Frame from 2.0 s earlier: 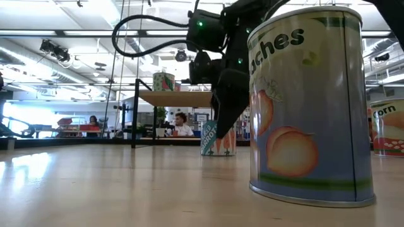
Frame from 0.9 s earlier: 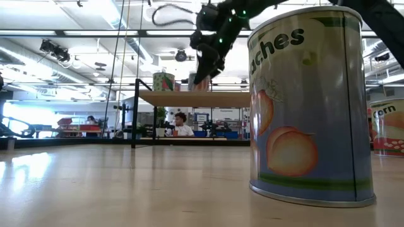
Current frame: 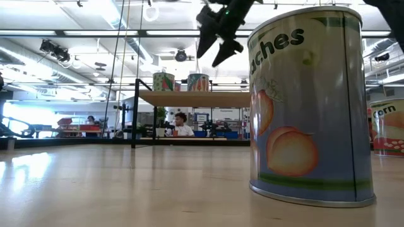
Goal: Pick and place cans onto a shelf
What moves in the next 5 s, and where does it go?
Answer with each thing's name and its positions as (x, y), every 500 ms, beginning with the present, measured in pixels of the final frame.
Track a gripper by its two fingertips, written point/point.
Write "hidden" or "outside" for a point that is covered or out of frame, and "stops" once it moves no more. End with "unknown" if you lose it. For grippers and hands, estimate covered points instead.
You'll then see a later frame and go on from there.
robot's right gripper: (198, 57)/(213, 65) (195, 73)/(215, 78) (203, 69)/(218, 74) (200, 85)/(216, 89) (193, 86)/(207, 90) (190, 83)/(204, 86) (190, 79)/(203, 82) (204, 75)/(216, 78) (201, 83)/(213, 86) (241, 47)/(256, 51) (289, 82)/(315, 85)

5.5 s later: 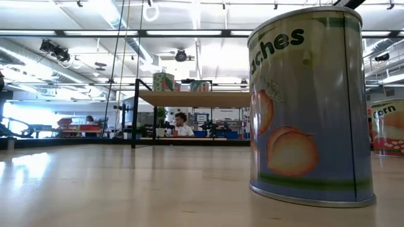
robot's right gripper: (305, 110)/(332, 109) (304, 121)/(330, 121) (304, 127)/(327, 131) (305, 128)/(329, 131) (303, 116)/(326, 120) (305, 118)/(327, 122) (307, 126)/(327, 133) (317, 139)/(336, 145) (313, 129)/(329, 135) (290, 88)/(300, 99) (253, 28)/(253, 45)

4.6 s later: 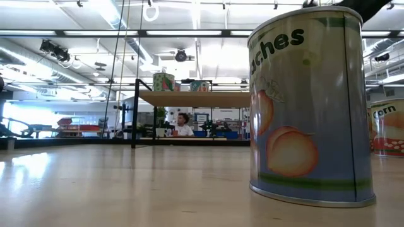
oranges can: hidden hidden (245, 8) (219, 9) (216, 31) (212, 53) (213, 70) (219, 81) (222, 84) stops
robot's right gripper: (281, 74)/(288, 87) (251, 17)/(249, 35) outside outside (216, 20)/(202, 25) (214, 46)/(202, 53) (206, 58)/(195, 67) (211, 67)/(201, 78) (213, 65)/(202, 78) (196, 27)/(186, 43) (183, 10)/(196, 35)

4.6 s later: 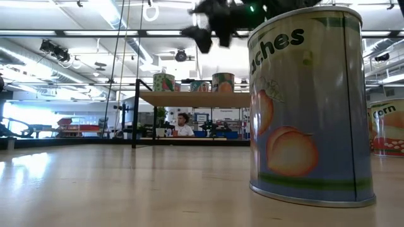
oranges can: (223, 84) (223, 84) (221, 84) (214, 85) (203, 85) (197, 85) stops
robot's right gripper: (189, 10)/(180, 29) (199, 25)/(216, 45) (236, 67)/(241, 68) (219, 71)/(225, 71) (216, 77)/(224, 73) (211, 74)/(221, 71) (228, 23)/(247, 33) outside/(256, 8) outside/(248, 11) (215, 7)/(234, 20) (177, 38)/(186, 44)

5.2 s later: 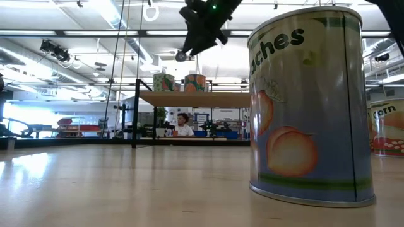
robot's right gripper: (183, 49)/(191, 52) (187, 39)/(191, 42) (186, 38)/(191, 42) (188, 33)/(192, 37) (188, 55)/(193, 58) (194, 75)/(198, 75) (199, 75)/(202, 75) (191, 62)/(195, 63) (193, 72)/(197, 73) (195, 74)/(200, 75) (194, 54)/(199, 55)

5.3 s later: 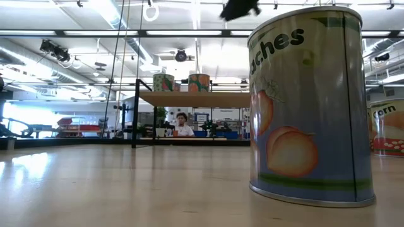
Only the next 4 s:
robot's right gripper: (220, 13)/(224, 16) outside outside (379, 49)/(396, 56) (370, 95)/(402, 93) (365, 101)/(396, 98) (380, 105)/outside (357, 105)/(397, 104) (367, 101)/outside

